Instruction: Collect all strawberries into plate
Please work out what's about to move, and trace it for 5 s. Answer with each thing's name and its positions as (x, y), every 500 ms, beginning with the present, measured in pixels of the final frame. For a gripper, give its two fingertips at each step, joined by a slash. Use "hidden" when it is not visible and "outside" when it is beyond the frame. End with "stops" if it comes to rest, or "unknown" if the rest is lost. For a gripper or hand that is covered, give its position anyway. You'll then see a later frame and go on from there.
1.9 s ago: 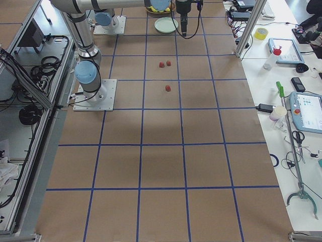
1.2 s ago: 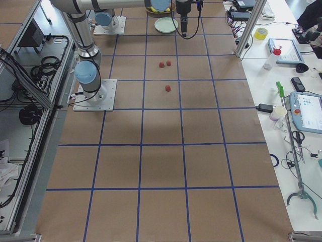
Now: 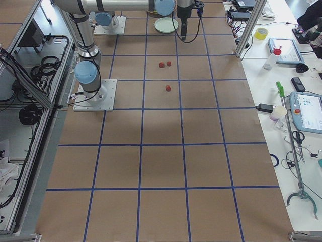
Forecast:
red strawberry: (169, 64) (169, 64) (169, 64) (169, 64) (169, 63) (170, 56) (170, 52) (168, 48) (168, 45) hidden hidden
robot's left gripper: outside outside outside outside outside outside outside outside outside (170, 8)/(172, 12) (172, 16)/(173, 21)
robot's right gripper: (184, 30)/(184, 39) (177, 37)/(178, 47) (166, 51)/(167, 60) (166, 57)/(166, 65) (168, 60)/(168, 65) (170, 56)/(170, 60) (167, 44)/(166, 47) (164, 41)/(164, 46) (167, 42)/(167, 50) (163, 56)/(162, 64) (162, 61)/(161, 67)

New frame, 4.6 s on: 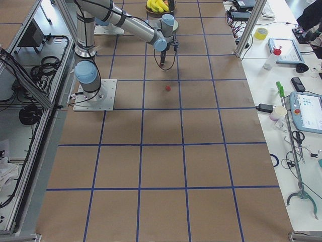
red strawberry: (162, 65) (161, 63) (161, 62) (162, 57) (163, 52) hidden hidden hidden hidden hidden hidden
red strawberry: (168, 88) (168, 88) (168, 88) (168, 88) (168, 88) (168, 88) (168, 88) (168, 88) (168, 88) (168, 83) (169, 76)
robot's left gripper: (170, 11)/(172, 15) (172, 15)/(173, 20) (171, 5)/(173, 11) (171, 5)/(172, 11) (169, 8)/(170, 14) (168, 11)/(170, 17) (168, 27)/(169, 32) (164, 37)/(164, 42) (163, 41)/(162, 46) (164, 44)/(164, 49) (166, 45)/(165, 47)
robot's right gripper: (162, 57)/(162, 65) (162, 61)/(161, 67) (161, 61)/(161, 64) (161, 45)/(161, 48) (161, 40)/(161, 47) (169, 51)/(167, 61) (171, 70)/(170, 79) (170, 79)/(169, 87) (168, 84)/(168, 91) (168, 86)/(168, 90) (168, 74)/(168, 78)

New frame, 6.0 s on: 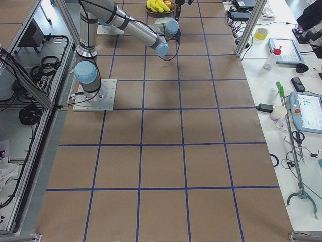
red strawberry: hidden hidden (168, 45) (168, 45) (168, 45) (168, 45) (169, 43) (172, 36) (175, 30) (172, 29) (169, 29)
robot's left gripper: (176, 20)/(176, 22) (169, 25)/(169, 27) (168, 22)/(169, 26) (170, 22)/(171, 28) (169, 36)/(173, 41) (163, 43)/(168, 48) (165, 45)/(168, 48) (169, 43)/(171, 44) (174, 30)/(176, 31) (170, 23)/(171, 25) (166, 22)/(168, 25)
robot's right gripper: (162, 39)/(162, 43) (161, 37)/(162, 43) (164, 33)/(164, 44) (170, 29)/(170, 40) (175, 17)/(175, 28) (180, 23)/(183, 32) (183, 22)/(185, 32) stops

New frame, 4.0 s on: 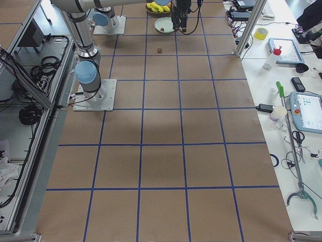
red strawberry: (176, 30) (172, 29) (169, 29) hidden hidden hidden hidden hidden hidden (167, 29) (167, 29)
red strawberry: (159, 50) (159, 50) (159, 50) (159, 50) (159, 50) (159, 50) (159, 50) (159, 49) (167, 39) (174, 29) (173, 26)
robot's left gripper: (174, 29)/(176, 31) (170, 23)/(171, 25) (166, 21)/(168, 25) (168, 20)/(170, 27) (165, 31)/(164, 38) (160, 40)/(157, 47) (161, 45)/(156, 52) (161, 48)/(158, 52) (164, 46)/(162, 49) (175, 29)/(174, 31) (176, 18)/(176, 20)

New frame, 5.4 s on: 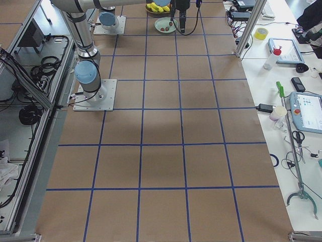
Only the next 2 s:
robot's left gripper: (172, 17)/(172, 21) (174, 6)/(174, 12) outside outside outside

